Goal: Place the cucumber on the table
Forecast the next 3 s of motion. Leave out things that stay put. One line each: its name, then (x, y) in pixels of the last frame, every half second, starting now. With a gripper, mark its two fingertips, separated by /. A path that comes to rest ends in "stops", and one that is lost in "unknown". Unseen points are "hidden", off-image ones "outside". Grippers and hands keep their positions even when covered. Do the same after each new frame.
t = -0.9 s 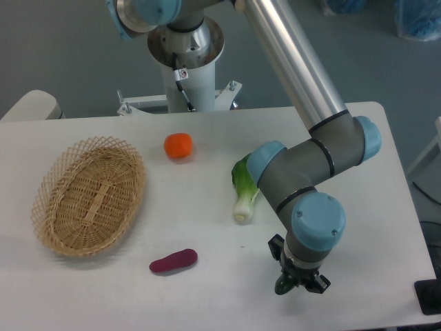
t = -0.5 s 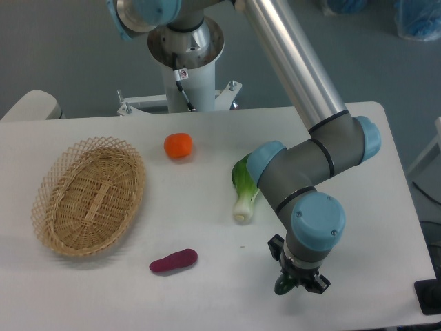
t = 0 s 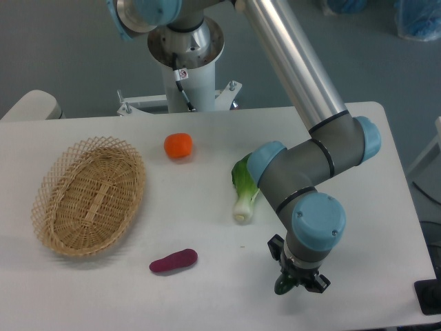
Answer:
dark green cucumber: (293, 278) (289, 270) (291, 261) (293, 253) (297, 244) (303, 234) (303, 234)
black robot gripper: (287, 272)/(300, 284) (283, 264)/(296, 277) (286, 255)/(298, 269) (289, 247)/(300, 261) (292, 234)/(307, 254) (296, 217)/(318, 249) (305, 222)/(331, 258)

